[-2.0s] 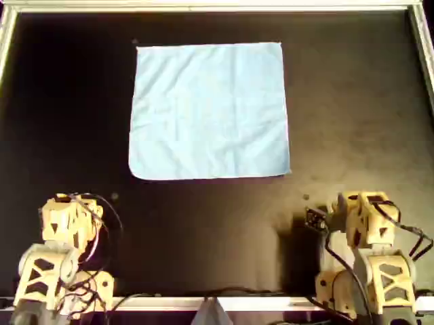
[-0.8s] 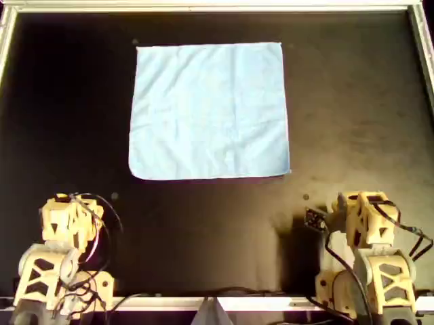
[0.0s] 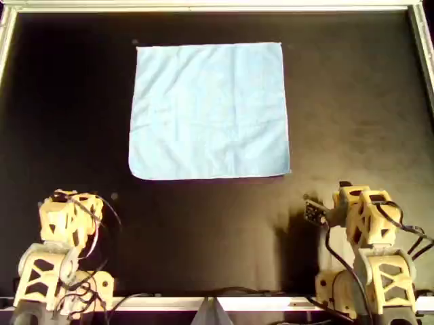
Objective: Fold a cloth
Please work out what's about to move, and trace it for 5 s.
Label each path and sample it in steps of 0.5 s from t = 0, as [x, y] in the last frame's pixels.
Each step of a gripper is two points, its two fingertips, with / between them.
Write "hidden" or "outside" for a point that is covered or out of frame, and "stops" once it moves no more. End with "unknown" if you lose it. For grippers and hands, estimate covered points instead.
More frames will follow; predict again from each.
left gripper: [87, 199]/[83, 199] [98, 176]/[94, 176] [111, 172]/[106, 172] [112, 175]/[107, 175] [117, 185]/[113, 185] [120, 195]/[115, 193] [125, 192]/[118, 187] [131, 182]/[124, 175] [138, 174]/[131, 167] stops
right gripper: [340, 182]/[345, 181] [323, 179]/[328, 178] [314, 177]/[319, 175] [314, 177]/[319, 175] [313, 176]/[318, 174] [299, 192]/[304, 189] [285, 182]/[290, 176] [280, 172]/[285, 165] [279, 170]/[284, 163] stops

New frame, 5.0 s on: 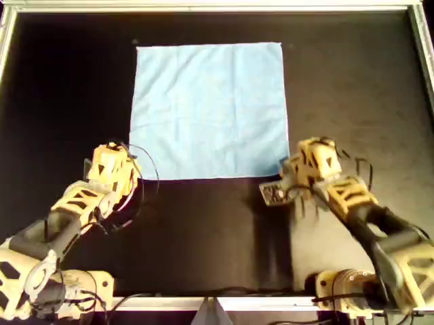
light blue cloth: [210, 112] [210, 112] [210, 113] [214, 123] [214, 120] [214, 110] [215, 100] [216, 90] [218, 87] stops
left gripper: [139, 173]/[132, 167] [139, 173]/[132, 167] [138, 173]/[136, 170] [135, 182]/[133, 179] [137, 166]/[134, 163] [140, 136]/[137, 134] [144, 104]/[140, 102] [147, 71]/[144, 70] [145, 74]/[141, 73] [146, 77]/[141, 74] [146, 77]/[135, 72]
right gripper: [279, 169]/[283, 160] [279, 168]/[284, 160] [280, 167]/[283, 165] [285, 179]/[288, 175] [288, 166]/[291, 163] [285, 134]/[288, 130] [281, 98]/[284, 95] [276, 62]/[279, 59] [288, 69]/[292, 66] [287, 70]/[292, 66] [288, 68]/[297, 58]

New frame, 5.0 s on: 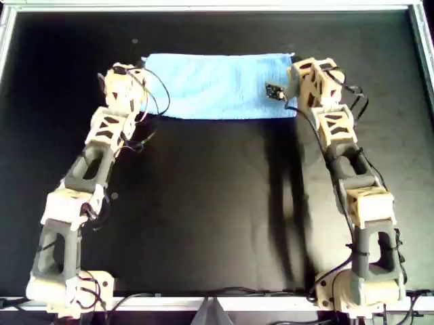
left gripper: [146, 77]/[135, 72] [126, 80]/[114, 76] [103, 122]/[94, 122] [88, 161]/[82, 164] [101, 181]/[95, 182] [118, 179]/[109, 175] [134, 156]/[125, 150] [142, 132]/[132, 126] [146, 118]/[136, 112] stops
right gripper: [288, 68]/[297, 58] [312, 56]/[322, 43] [321, 116]/[329, 105] [327, 165]/[333, 156] [321, 171]/[327, 163] [307, 171]/[314, 162] [291, 153]/[299, 144] [288, 127]/[295, 117] [284, 112]/[291, 102] stops

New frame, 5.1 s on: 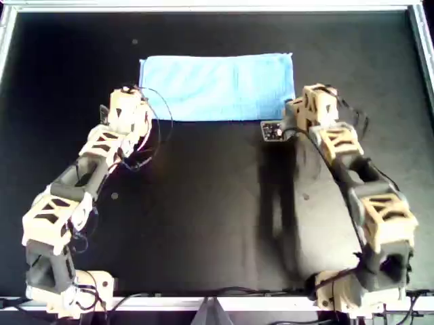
light blue cloth: [217, 88] [217, 88] [217, 88] [217, 90] [215, 106] [215, 126] [216, 145] [217, 149] stops
left gripper: [147, 114]/[137, 108] [147, 114]/[138, 108] [147, 113]/[141, 110] [146, 115]/[143, 113] [141, 124]/[138, 122] [138, 143]/[135, 140] [139, 166]/[136, 163] [140, 172]/[136, 169] [140, 173]/[136, 170] [134, 177]/[127, 172] [125, 174]/[117, 170]
right gripper: [283, 111]/[290, 100] [284, 110]/[291, 101] [285, 109]/[289, 105] [285, 110]/[288, 107] [284, 121]/[287, 118] [284, 142]/[288, 139] [286, 166]/[290, 163] [287, 172]/[290, 169] [287, 173]/[290, 170] [288, 169]/[295, 162] [298, 172]/[304, 163]

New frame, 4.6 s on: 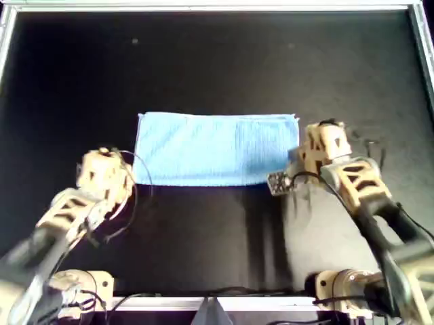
light blue cloth: [217, 150] [217, 151] [217, 152] [217, 152] [217, 152] [217, 152] [217, 152] [217, 152] [218, 152] [217, 151] [200, 144]
left gripper: [132, 179]/[125, 172] [122, 172]/[114, 169] [115, 166]/[106, 167] stops
right gripper: [289, 168]/[296, 160] [302, 173]/[307, 164] [311, 179]/[315, 169] [308, 186]/[312, 176] [306, 191]/[311, 181] [302, 196]/[307, 187] [296, 192]/[301, 183] [290, 180]/[295, 171] [289, 176]/[292, 172] [289, 165]/[291, 162] [234, 150]/[237, 147]

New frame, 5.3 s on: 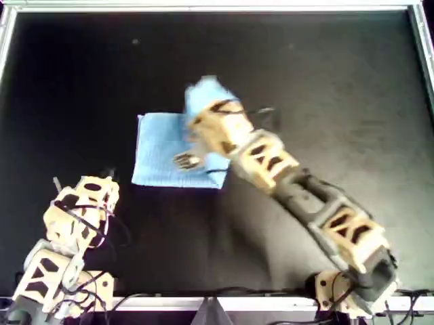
light blue cloth: [186, 139] [179, 144] stops
left gripper: [115, 167]/[107, 169] [115, 167]/[107, 169] [115, 167]/[107, 169] [115, 167]/[107, 169] [115, 167]/[107, 169] [115, 167]/[107, 169] [113, 166]/[105, 169] [107, 165]/[100, 168] [102, 164]/[95, 168] [96, 166]/[89, 170] [85, 207]/[81, 207]
right gripper: [185, 140]/[188, 137] [166, 149]/[169, 145] [155, 150]/[158, 138] [201, 147]/[204, 134] [298, 144]/[303, 130] [347, 156]/[354, 146] [332, 184]/[338, 176] [328, 192]/[334, 184] [325, 200]/[330, 193] [322, 207]/[327, 200] [329, 204]/[333, 200]

